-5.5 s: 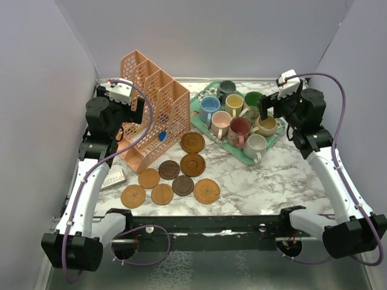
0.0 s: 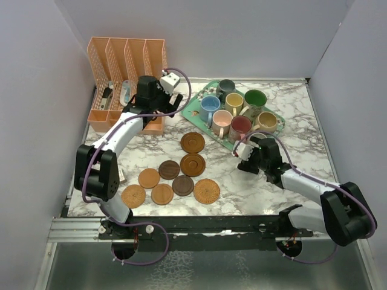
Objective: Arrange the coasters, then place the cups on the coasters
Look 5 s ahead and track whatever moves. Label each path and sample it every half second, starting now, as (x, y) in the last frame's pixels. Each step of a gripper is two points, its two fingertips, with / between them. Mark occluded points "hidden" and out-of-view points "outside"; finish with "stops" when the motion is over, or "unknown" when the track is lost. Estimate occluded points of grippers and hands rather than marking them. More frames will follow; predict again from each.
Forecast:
green tray of mugs: (233, 120) (235, 116) (234, 112) (233, 107) (232, 106) (231, 107) (231, 108) (231, 109) (230, 110) stops
robot's left gripper: (161, 95)/(178, 106) (182, 102)/(194, 110) (182, 106)/(190, 110) (178, 114)/(183, 117) (174, 128)/(180, 133) (181, 97)/(192, 103) (182, 104)/(189, 107) (181, 112)/(183, 113) (181, 122)/(182, 122) (181, 125)/(183, 125) (179, 127)/(186, 130)
robot's right gripper: (250, 161)/(259, 142) (259, 153)/(270, 136) (261, 150)/(273, 133) (264, 140)/(276, 125) (265, 138)/(277, 123) (261, 130)/(275, 114) (259, 136)/(276, 122) (259, 140)/(275, 126) (262, 142)/(279, 129) (269, 146)/(286, 134) (276, 118)/(295, 110)

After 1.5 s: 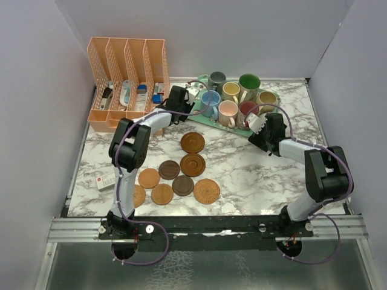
robot's left gripper: (178, 113)/(184, 116) (174, 128)/(179, 132) (180, 98)/(191, 105) (182, 103)/(190, 107) (181, 112)/(183, 112) (181, 122)/(182, 122) (181, 124)/(183, 125) (179, 127)/(186, 130) (177, 123)/(184, 126) (176, 118)/(183, 123) (177, 119)/(186, 127)
robot's right gripper: (264, 141)/(276, 125) (265, 138)/(277, 123) (260, 130)/(275, 114) (259, 136)/(276, 121) (259, 139)/(275, 125) (261, 142)/(278, 128) (268, 146)/(285, 134) (276, 118)/(296, 110) (270, 122)/(287, 116) (265, 118)/(281, 112) (264, 117)/(281, 111)

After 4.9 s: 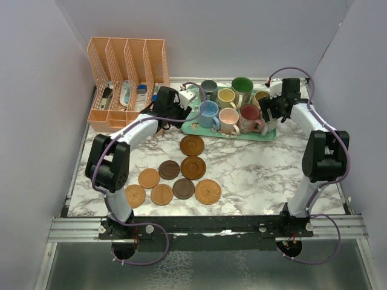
brown ringed wooden coaster: (193, 168) (193, 168) (193, 168) (214, 167) (239, 166) (253, 165) (256, 160) (256, 156) stops
robot's left gripper: (177, 115)/(185, 122) (182, 138)/(191, 151) (191, 149)/(197, 165) (214, 150)/(217, 167) (241, 147)/(245, 164) (253, 147)/(257, 163) (257, 144)/(262, 160) (252, 138)/(258, 154) (247, 144)/(253, 161) (207, 144)/(212, 162) (194, 140)/(201, 154)
robot's right gripper: (264, 117)/(280, 111) (268, 111)/(286, 103) (261, 125)/(277, 117) (264, 124)/(281, 117) (281, 121)/(301, 118) (281, 121)/(301, 118) (281, 121)/(301, 118) (281, 121)/(301, 119) (280, 121)/(299, 119) stops

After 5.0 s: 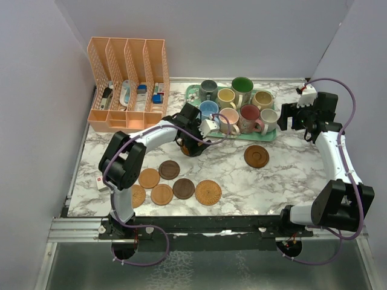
brown ringed wooden coaster: (192, 146) (193, 146) (208, 156) (234, 174) (253, 185) (261, 187) (263, 185) (263, 182) stops
robot's left gripper: (194, 140)/(201, 154) (193, 145)/(199, 157) (211, 158)/(213, 167) (238, 181)/(237, 190) (261, 191)/(259, 199) (265, 186)/(264, 194) (265, 180)/(264, 188) (264, 179)/(264, 187) (262, 172)/(262, 185) (225, 178)/(223, 191) (212, 180)/(211, 192)

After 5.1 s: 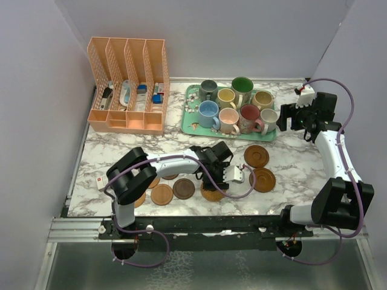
woven tan coaster: (213, 189) (230, 162) (231, 160) (231, 158) (231, 156) (230, 156) stops
robot's left gripper: (214, 177)/(213, 190) (227, 152)/(229, 162) (227, 146)/(230, 156) (227, 146)/(230, 156) (225, 146)/(228, 156) (225, 145)/(228, 156) (224, 147)/(228, 160) (202, 145)/(206, 160) (166, 158)/(173, 175) (159, 154)/(167, 168) (139, 167)/(145, 183)

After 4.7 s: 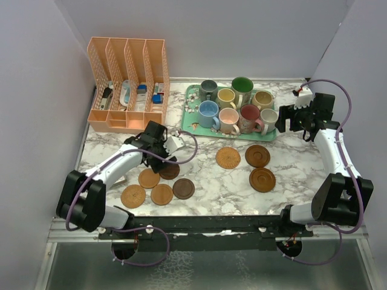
woven tan coaster: (133, 196) (133, 196) (130, 193) (128, 178) (140, 156) (167, 151) (192, 158) (208, 173) (217, 184) (227, 185) (230, 184)
small white box: (111, 179) hidden hidden hidden hidden hidden (100, 178) stops
robot's left gripper: (154, 153)/(161, 168) (132, 175)/(138, 192) (127, 178)/(133, 194) (115, 163)/(124, 176) (139, 143)/(148, 153) (163, 136)/(170, 147) (195, 147)/(199, 158) (211, 167)/(212, 179) (221, 175)/(221, 186) (230, 175)/(230, 186) (232, 174)/(233, 185)

